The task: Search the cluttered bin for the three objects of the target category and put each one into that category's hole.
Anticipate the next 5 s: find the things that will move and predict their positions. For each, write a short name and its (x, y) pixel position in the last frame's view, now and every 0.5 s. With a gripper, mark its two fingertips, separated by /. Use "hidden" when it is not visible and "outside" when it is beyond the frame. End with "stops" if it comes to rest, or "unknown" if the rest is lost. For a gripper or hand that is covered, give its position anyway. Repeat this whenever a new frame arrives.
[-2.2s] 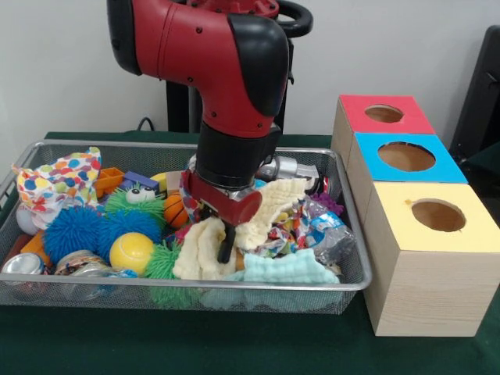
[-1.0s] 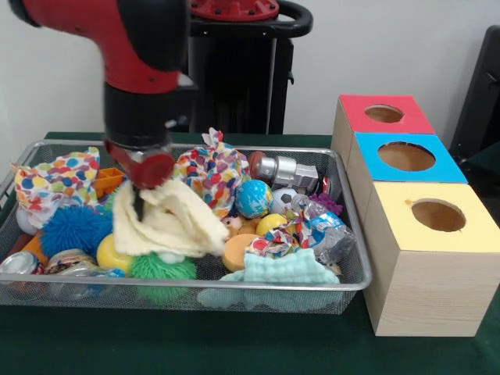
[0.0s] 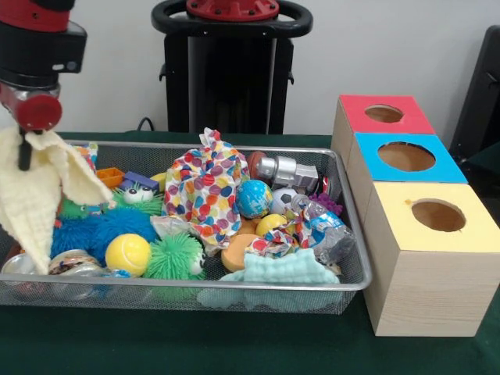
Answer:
cream cloth: (41, 187) (84, 193) (92, 204) (94, 205) (98, 209) stops
gripper: (28, 165)/(28, 165) (80, 179)/(63, 165) (75, 177)/(59, 163) (109, 177)/(90, 163) (161, 171)/(140, 157) (161, 161)/(142, 146) (169, 180)/(154, 163) (204, 203)/(193, 186) (221, 205)/(210, 187) (218, 202)/(208, 184) (234, 200)/(223, 182)

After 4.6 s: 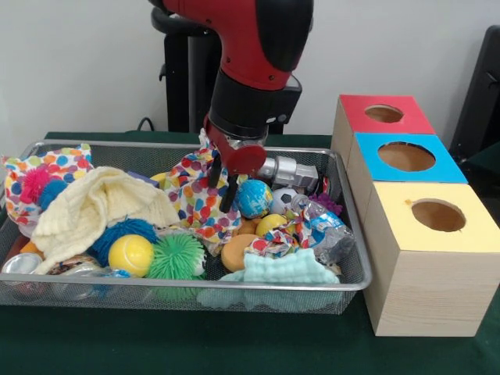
crumpled polka-dot paper: (202, 193) (203, 193) (203, 193) (194, 196) (186, 201) (191, 204) (194, 201) (191, 194) (196, 195) (199, 195) (200, 195)
gripper: (218, 202)/(208, 184) (233, 200)/(222, 182) (253, 207)/(241, 189) (211, 224)/(202, 207) (163, 235)/(158, 218) (183, 242)/(177, 225) (176, 228)/(172, 210) (175, 204)/(171, 187) (183, 192)/(178, 174) (170, 177)/(170, 177) (150, 173)/(150, 173)

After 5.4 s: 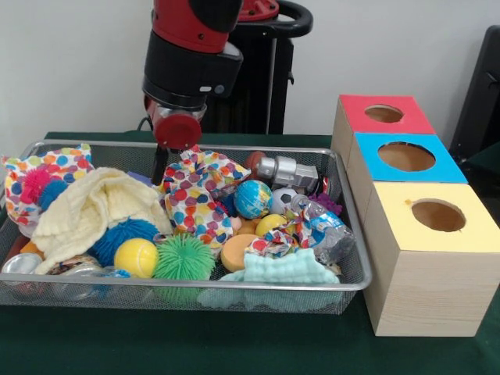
gripper: (150, 174)/(150, 174) (165, 186)/(164, 185) (178, 206)/(169, 188) (182, 205)/(175, 190) (177, 198)/(177, 198) (174, 198)/(173, 197) (183, 207)/(175, 189) (199, 214)/(190, 197) (191, 211)/(191, 211) (191, 211)/(191, 211) (196, 221)/(186, 203)

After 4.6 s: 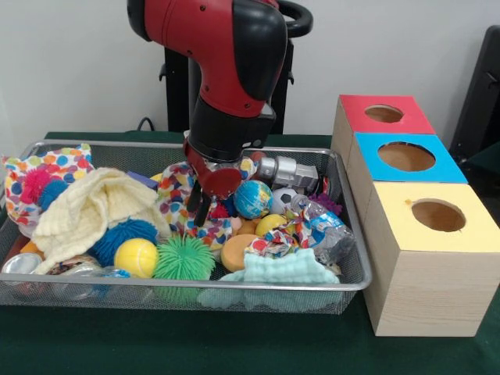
cream cloth: (95, 210) (95, 210) (91, 211) (91, 211) (91, 211) (89, 211) (81, 214) (68, 220) (64, 223) stops
crumpled polka-dot paper: (198, 198) (193, 196) (184, 198) (182, 205) (178, 206) (170, 202) (150, 190) (113, 165) (101, 157) (105, 157) (109, 156)
gripper: (193, 216)/(189, 208) (191, 220)/(182, 203) (172, 236)/(163, 219) (169, 248)/(161, 231) (161, 245)/(156, 233) (153, 235)/(153, 235) (126, 215)/(126, 215) (83, 188)/(83, 188) (80, 187)/(78, 182) (91, 195)/(81, 178) (90, 185)/(80, 167)

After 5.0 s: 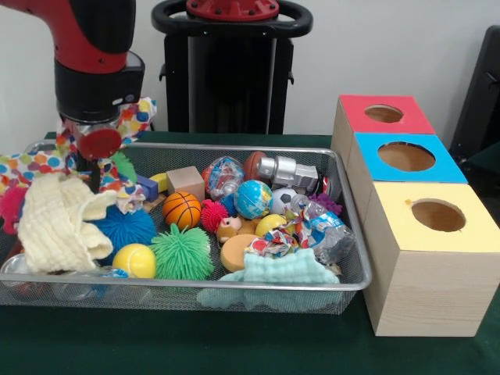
crumpled polka-dot paper: (109, 156) (111, 173) stops
gripper: (89, 189)/(79, 172) (94, 161)/(83, 143) (78, 145)/(67, 127) (129, 151)/(114, 134) (214, 189)/(196, 173) (211, 228)/(196, 212) (210, 223)/(198, 206) (233, 208)/(222, 191) (217, 222)/(208, 204) (212, 235)/(206, 217) (211, 233)/(205, 215)

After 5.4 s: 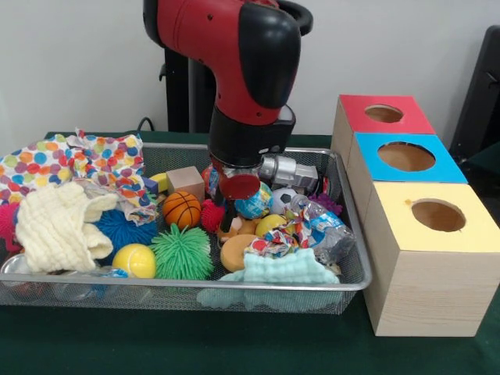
brown plush monkey: (238, 229) (238, 229) (238, 229) (238, 231) (237, 233) (237, 233) (237, 228) (235, 200) (221, 147) (226, 90) (243, 92)
multicolour spiky ball cluster: (221, 213) (221, 213) (221, 213) (219, 215) (219, 217) (217, 219) (217, 217) (216, 200) (207, 159) (209, 103) (226, 102)
blue globe ball: (253, 198) (253, 198) (253, 200) (253, 203) (255, 206) (255, 206) (256, 203) (257, 190) (259, 196) (222, 227) (217, 228)
gripper: (214, 229)/(208, 211) (225, 216)/(219, 197) (229, 218)/(223, 199) (228, 224)/(223, 205) (228, 239)/(222, 220) (224, 237)/(220, 225) (221, 233)/(219, 229) (219, 212)/(218, 208) (208, 162)/(206, 157) (196, 99)/(194, 96) (225, 84)/(222, 81)

